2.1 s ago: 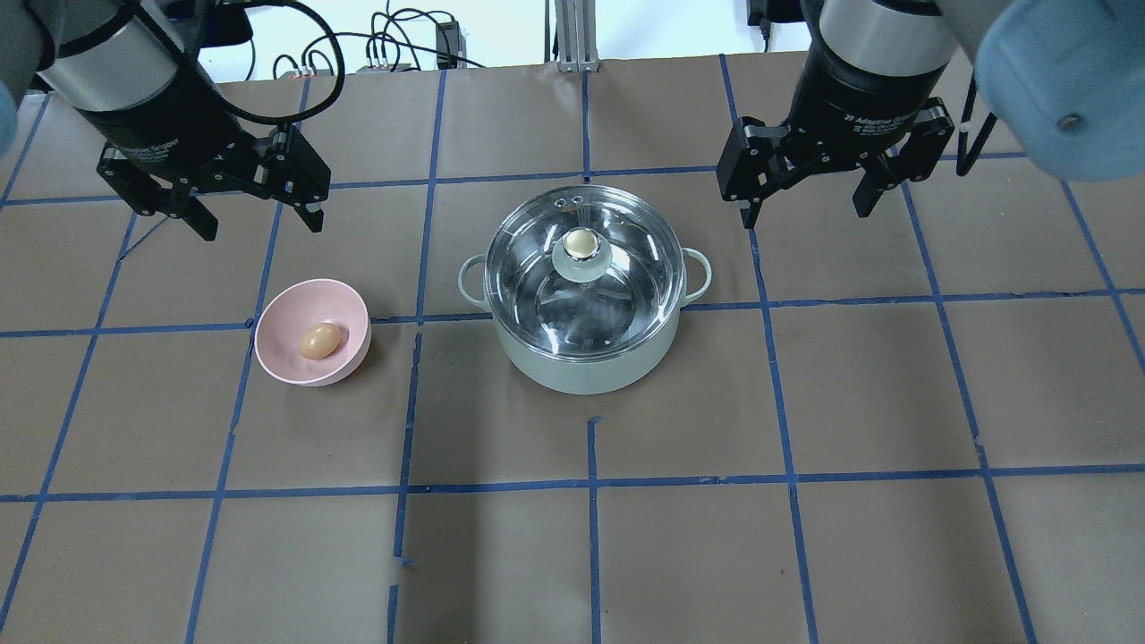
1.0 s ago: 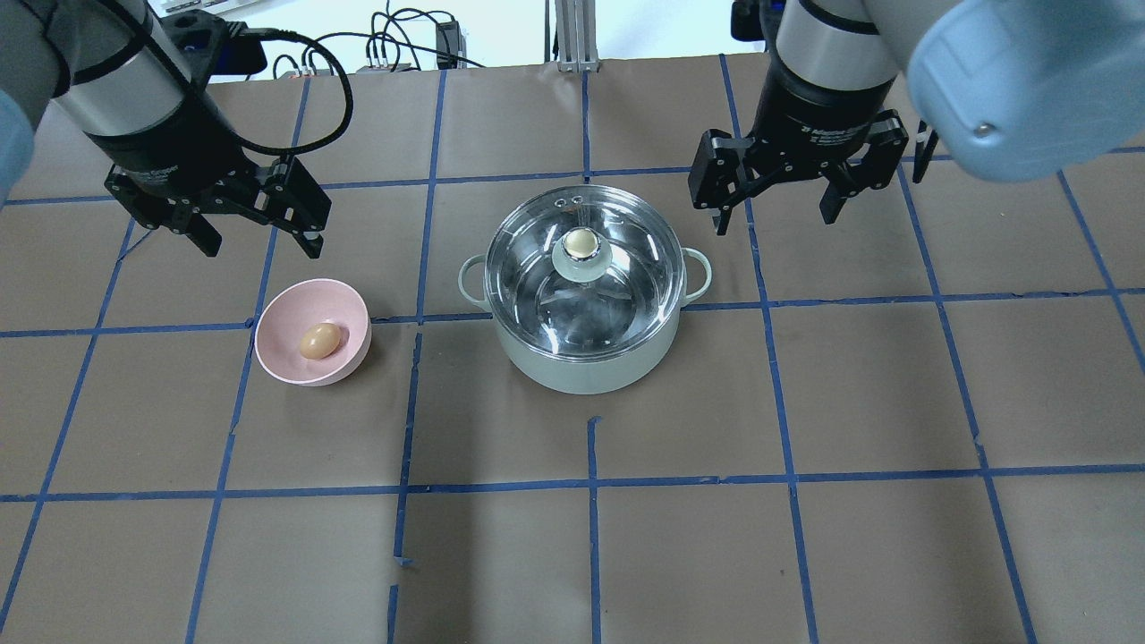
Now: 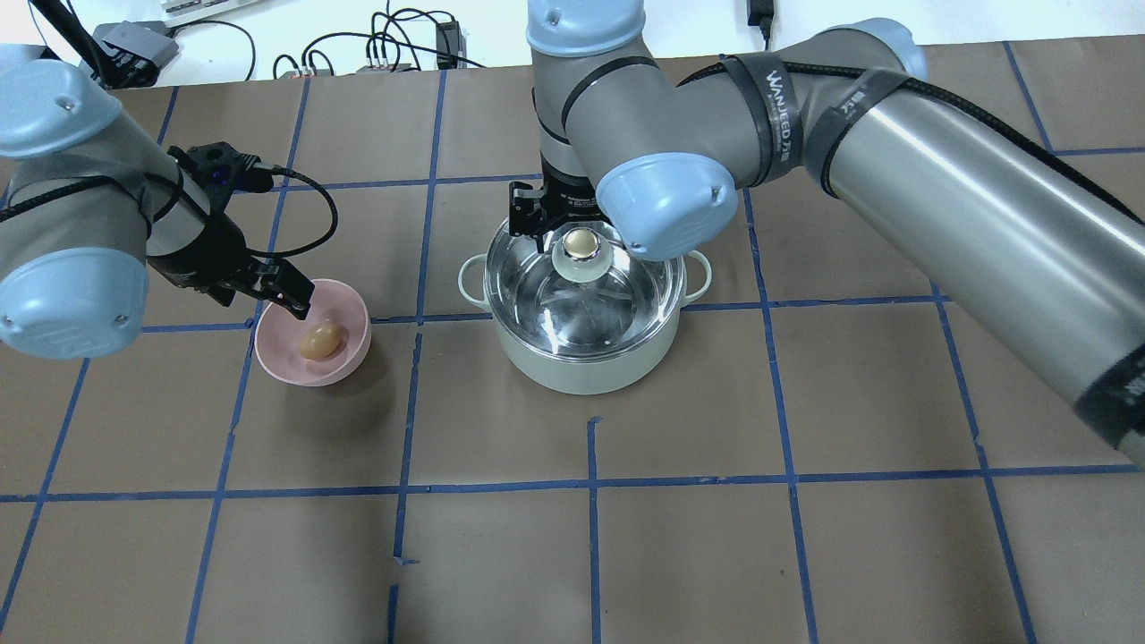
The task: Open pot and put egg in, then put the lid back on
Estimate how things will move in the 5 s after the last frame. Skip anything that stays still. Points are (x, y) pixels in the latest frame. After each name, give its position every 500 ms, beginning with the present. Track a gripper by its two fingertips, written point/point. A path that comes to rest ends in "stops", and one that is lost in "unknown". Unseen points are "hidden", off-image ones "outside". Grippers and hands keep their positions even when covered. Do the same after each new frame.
glass pot lid: (583, 268) (583, 268) (583, 268) (582, 268) (596, 257) (634, 229) (766, 204) (808, 205) (815, 209) stops
robot's left gripper: (239, 302)/(307, 313) (257, 313)/(320, 330) (275, 318)/(333, 339) (283, 319)/(337, 344) (289, 323)/(341, 349) (295, 323)/(343, 352) (298, 326)/(346, 355) (303, 331)/(348, 359) (304, 334)/(349, 362) stops
robot's right gripper: (547, 250)/(624, 248) (547, 254)/(618, 251) (551, 260)/(618, 258) (556, 261)/(613, 259) (563, 256)/(602, 255) (586, 217)/(631, 217) (748, 183)/(800, 184) (793, 182)/(848, 182) (797, 188)/(851, 189) stops

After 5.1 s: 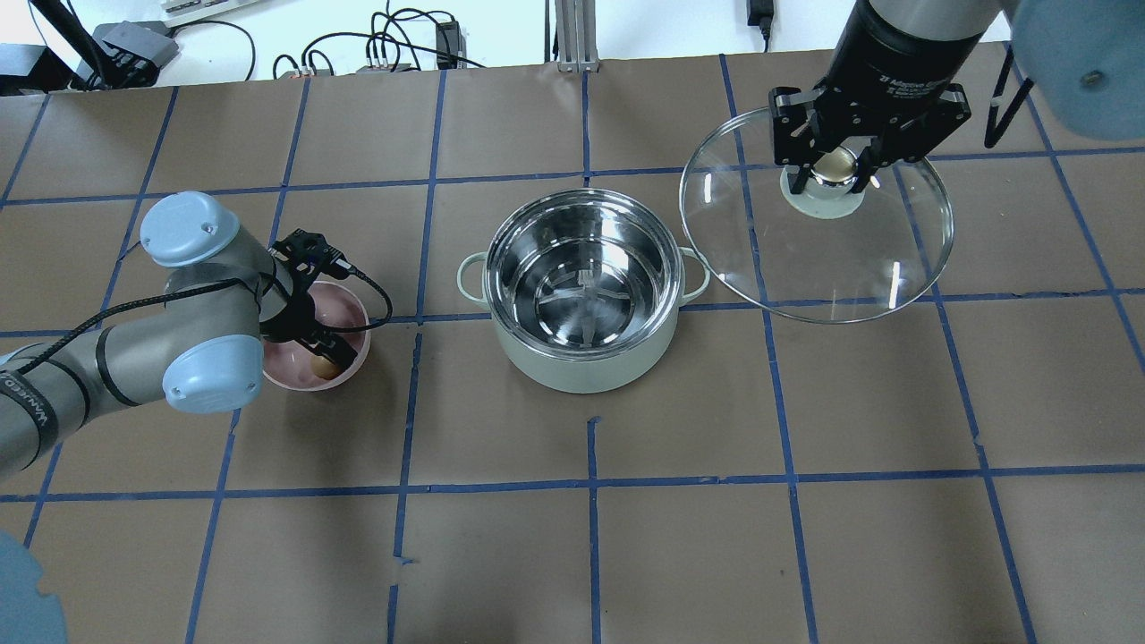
brown egg: (326, 363) (316, 358) (317, 360) (317, 360) (316, 358) (308, 345) (299, 320) (328, 269) (386, 215) (476, 195) (525, 198)
robot's left gripper: (311, 340)/(352, 365) (314, 340)/(349, 361) (320, 343)/(344, 358) (319, 343)/(343, 358) (318, 343)/(342, 357) (310, 330)/(335, 344) (299, 310)/(327, 322) (324, 252)/(355, 260) (382, 205)/(417, 206) (473, 190)/(507, 185) (518, 197)/(551, 188)

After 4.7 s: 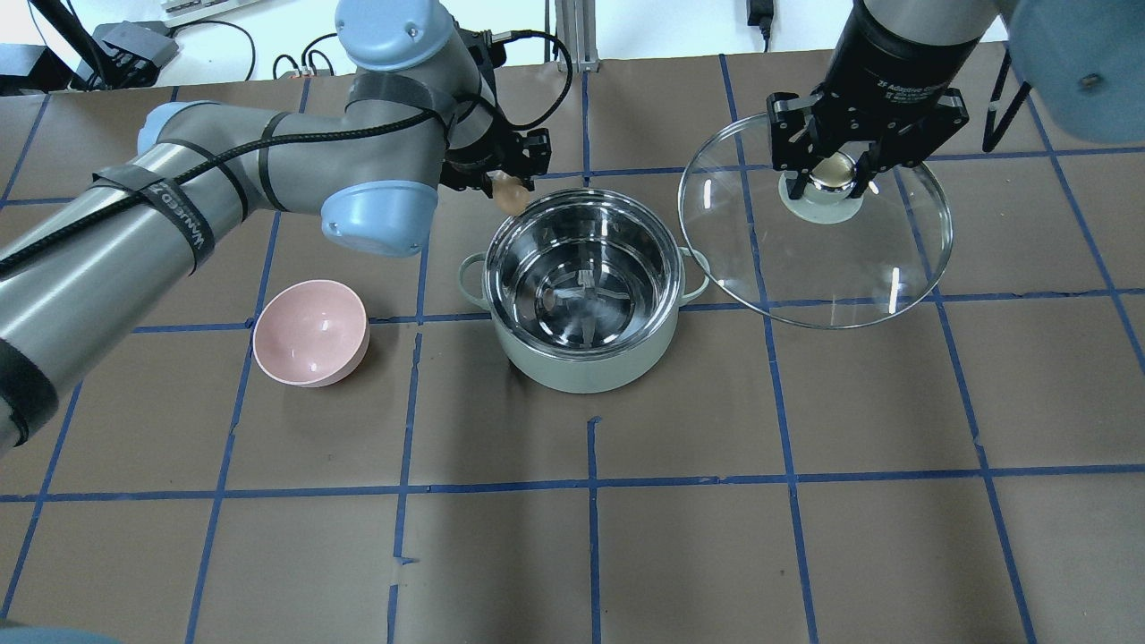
glass pot lid: (816, 218) (814, 220) (814, 221) (814, 222) (813, 224) (810, 227) (809, 227) (794, 224) (691, 229) (606, 246) (577, 258)
brown egg: (508, 193) (537, 201) (556, 213) (573, 222) (583, 228) (587, 234) (608, 250) (625, 256) stops
robot's left gripper: (499, 192)/(533, 185) (526, 201)/(559, 190) (543, 214)/(574, 199) (558, 226)/(586, 208) (567, 232)/(593, 212) (567, 233)/(595, 212) (556, 230)/(603, 194) (517, 216)/(573, 180) (404, 209)/(472, 181) (293, 228)/(375, 214) (223, 208)/(318, 212)
robot's right gripper: (795, 196)/(850, 196) (794, 199)/(849, 199) (795, 199)/(849, 199) (794, 200)/(849, 199) (792, 200)/(847, 200) (791, 207)/(845, 206) (790, 207)/(845, 206) (775, 202)/(829, 201) (678, 208)/(725, 206) (573, 234)/(616, 234) (552, 249)/(593, 248)

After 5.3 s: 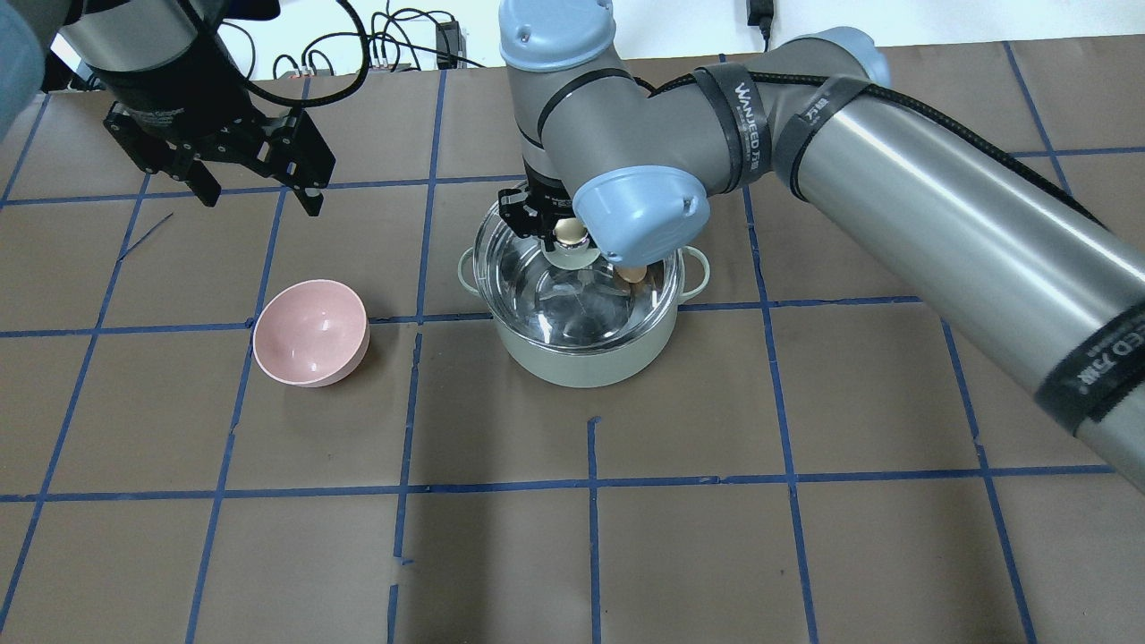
robot's right gripper: (554, 248)/(595, 246) (559, 252)/(599, 248) (559, 253)/(599, 249) (559, 253)/(599, 249) (561, 255)/(600, 250) (563, 256)/(602, 251) (564, 257)/(603, 252) (566, 256)/(605, 252) (563, 252)/(607, 248) (556, 238)/(627, 232) (614, 213)/(696, 210)

